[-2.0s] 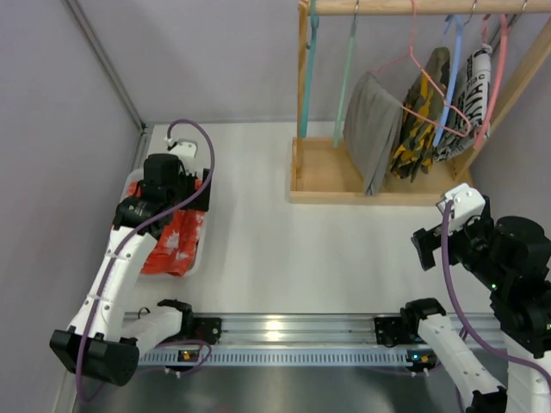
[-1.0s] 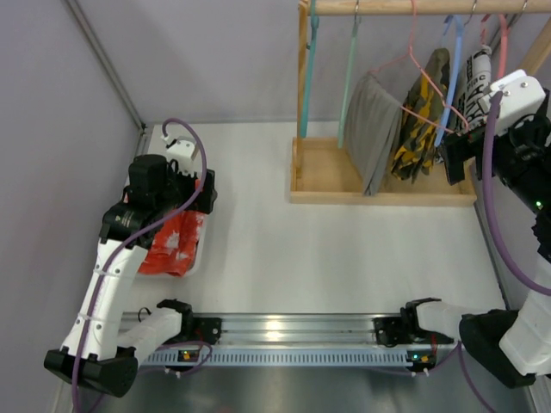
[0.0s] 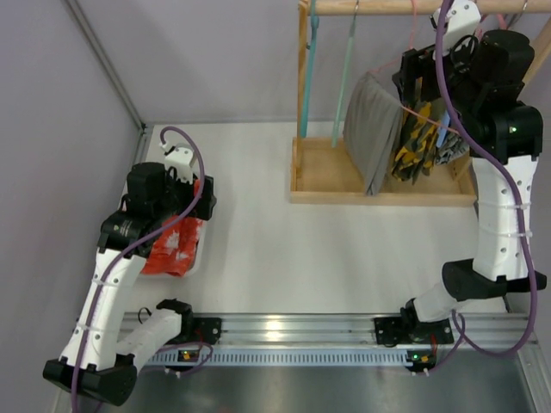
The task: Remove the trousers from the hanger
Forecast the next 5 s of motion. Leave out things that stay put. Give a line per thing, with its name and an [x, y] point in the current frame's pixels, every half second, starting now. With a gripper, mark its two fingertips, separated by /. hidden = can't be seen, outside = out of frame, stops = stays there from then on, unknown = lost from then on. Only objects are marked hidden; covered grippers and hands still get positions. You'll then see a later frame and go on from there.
grey trousers: [372, 131] [374, 130] [375, 130] [375, 130] [375, 131] [375, 130] [363, 119] [363, 119] [363, 120] [361, 105] [368, 120]
thin pink wire hanger: [418, 84] [416, 81] [416, 79] [416, 79] [416, 79] [416, 79] [409, 80] [405, 84] [404, 83] [411, 77] [421, 96]
black and white printed trousers: [466, 106] [466, 105] [470, 105] [474, 105] [476, 105] [479, 105] [484, 105] [480, 105] stops
robot's left gripper: [182, 190]/[214, 200] [183, 192]/[214, 202] [183, 192]/[215, 202] [184, 193]/[215, 202] [186, 196]/[217, 206] [186, 199]/[217, 208] [186, 199]/[217, 208] [186, 199]/[217, 208] [187, 199]/[217, 209] [187, 199]/[218, 207] [195, 191]/[225, 202]
robot's right gripper: [395, 77]/[427, 64] [386, 81]/[403, 75] [388, 78]/[388, 78] [383, 74]/[409, 65] [399, 56]/[442, 42] [396, 66]/[436, 53] [387, 77]/[414, 68] [386, 66]/[402, 63] [394, 59]/[394, 59] [404, 41]/[404, 41] [413, 63]/[413, 63]

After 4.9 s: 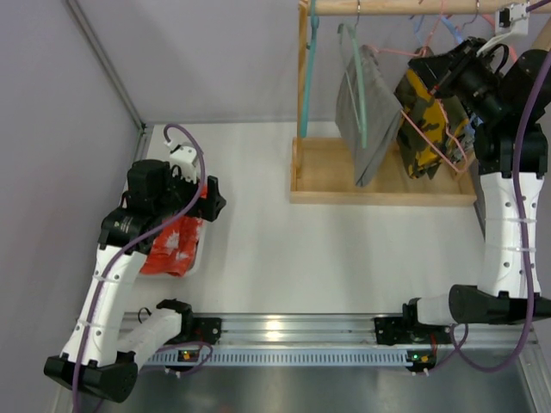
grey trousers: [368, 115] [373, 151] [379, 175] [391, 173] [401, 170] [391, 174] [385, 180] [370, 197] [364, 193] [351, 165] [306, 178]
thin pink wire hanger: [420, 90] [427, 137] [435, 170] [443, 179] [449, 185] [446, 185] [439, 189] [427, 199] [411, 217] [401, 229] [400, 228]
robot's left gripper: [195, 191]/[224, 202] [208, 195]/[232, 218] [282, 204]/[296, 236] [359, 215]/[374, 251] [392, 210]/[409, 245] [381, 209]/[392, 228] [375, 202]/[375, 202] [364, 176]/[364, 176] [358, 144]/[358, 144] [344, 90]/[344, 91] [307, 91]/[307, 91]
robot's right gripper: [413, 61]/[413, 61] [417, 114]/[417, 114] [433, 138]/[433, 138] [441, 148]/[441, 148] [448, 149]/[448, 149] [443, 149]/[443, 149] [438, 152]/[438, 152] [424, 167]/[424, 167] [406, 188]/[406, 188] [395, 207]/[395, 207] [397, 208]/[397, 208]

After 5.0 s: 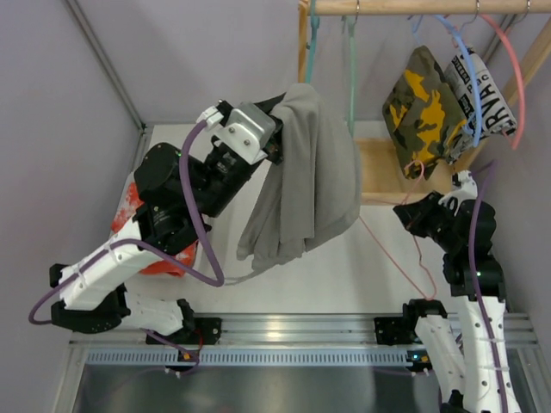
grey trousers: [303, 179] [207, 152] [138, 168] [156, 192] [129, 190] [113, 214] [141, 206] [139, 203] [156, 221] [161, 229] [161, 229]
thin pink wire hanger: [399, 228] [401, 224] [399, 223] [400, 221] [400, 219] [399, 219] [399, 219] [399, 219] [400, 220] [402, 217] [408, 205]
robot's left gripper: [301, 89]/[301, 89] [152, 64]/[153, 64] [72, 86]/[73, 86] [91, 122]/[91, 122] [30, 117]/[30, 117] [87, 151]/[87, 151] [86, 123]/[86, 123] [98, 117]/[98, 117] [120, 186]/[120, 186] [135, 212]/[167, 218] [135, 204]/[170, 214]
robot's right gripper: [397, 207]/[397, 207] [399, 204]/[399, 204] [396, 202]/[396, 202] [396, 199]/[396, 199] [395, 197]/[395, 197] [394, 196]/[394, 196] [394, 196]/[394, 196] [394, 197]/[394, 197] [395, 198]/[395, 198] [397, 192]/[397, 192] [399, 185]/[399, 185]

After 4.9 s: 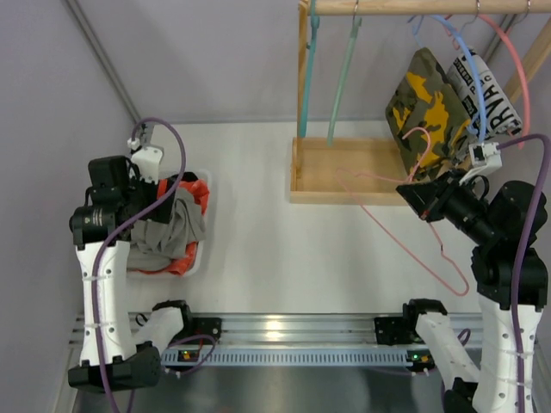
thin pink wire hanger: [407, 209] [413, 177] [405, 124] [399, 86] [388, 73] [373, 73] [366, 74] stops
camouflage trousers: [425, 116] [425, 116] [425, 116] [425, 116] [425, 116] [425, 116] [425, 116] [425, 116] [425, 116] [425, 116] [420, 105]
mint green hanger: [344, 77] [344, 77] [344, 77] [344, 77] [344, 77] [346, 77] [349, 77] [354, 76] stops
black and white printed trousers: [479, 103] [479, 103] [479, 103] [479, 103] [479, 103] [479, 103] [479, 103] [479, 103] [479, 103] [476, 103] [467, 106]
robot's left gripper: [132, 198]/[167, 208] [158, 193]/[190, 208] [166, 175]/[197, 186] [167, 175]/[198, 184] stops
robot's right gripper: [400, 186]/[400, 186] [411, 149]/[411, 149] [420, 89]/[420, 89] [403, 46]/[403, 46] [378, 49]/[378, 49] [357, 59]/[374, 57] [378, 81]/[411, 78] [435, 82]/[471, 82] [465, 75]/[498, 78] [452, 59]/[478, 63] [435, 52]/[457, 53]

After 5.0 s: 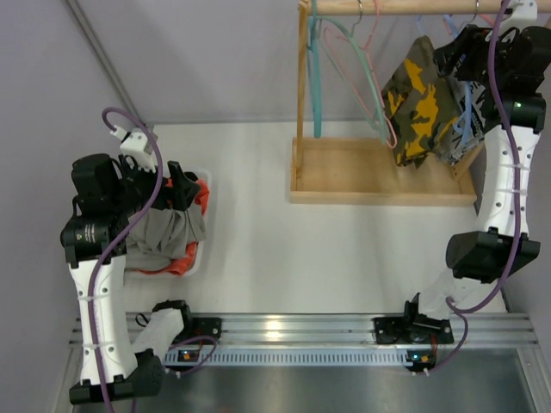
camouflage trousers: [419, 104] [418, 102] [417, 102] [412, 105] [411, 100] [411, 130] [402, 169] [409, 199] [404, 214] [413, 223] [412, 217]
blue plastic hanger: [452, 73] [449, 72] [448, 72] [443, 73] [446, 73] [440, 94] [436, 136] [440, 166] [438, 185] [437, 193] [438, 188]
robot's left gripper: [168, 179]/[199, 186] [168, 179]/[199, 185] [168, 178]/[199, 185] [167, 178]/[198, 185] [167, 177]/[198, 184] [168, 176]/[200, 188] [193, 178]/[219, 200] [290, 195]/[306, 227] [365, 210]/[383, 248] [376, 218]/[396, 252] [384, 225]/[407, 258]
robot's right gripper: [435, 51]/[457, 53] [439, 52]/[449, 52] [443, 51]/[445, 51] [439, 50]/[441, 51] [445, 40]/[446, 41] [438, 75]/[439, 76] [436, 119]/[438, 119] [440, 147]/[441, 148] [439, 162]/[440, 163] [434, 161]/[434, 163] [431, 160]/[431, 161]

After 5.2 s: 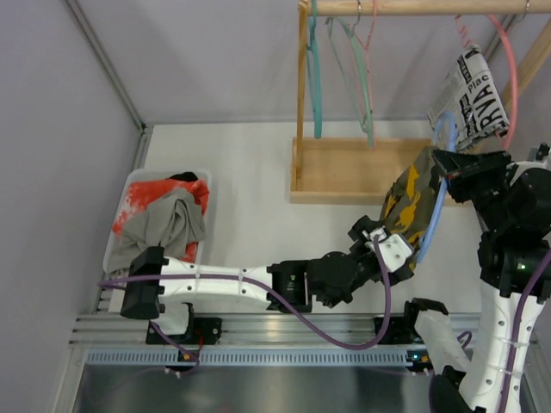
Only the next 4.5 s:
camouflage trousers: [412, 213] [415, 207] [416, 202] [416, 198] [417, 198] [416, 192] [412, 190] [409, 193] [406, 197] [411, 194]
blue plastic hanger: [439, 186] [441, 179] [442, 175] [443, 172] [443, 172] [443, 170] stops
robot's left gripper: [385, 222]/[409, 252] [385, 214]/[412, 241] [385, 213]/[413, 239] [383, 204]/[412, 229] [393, 206]/[422, 236] [391, 200]/[418, 225] [378, 201]/[404, 227] [375, 199]/[400, 226] [368, 198]/[394, 226] [380, 195]/[405, 223]
robot's right gripper: [436, 151]/[436, 152] [440, 141]/[440, 142] [439, 138]/[439, 139] [438, 136]/[438, 137] [439, 135]/[439, 136] [439, 134]/[439, 135] [439, 132]/[439, 133] [438, 132]/[437, 134] stops

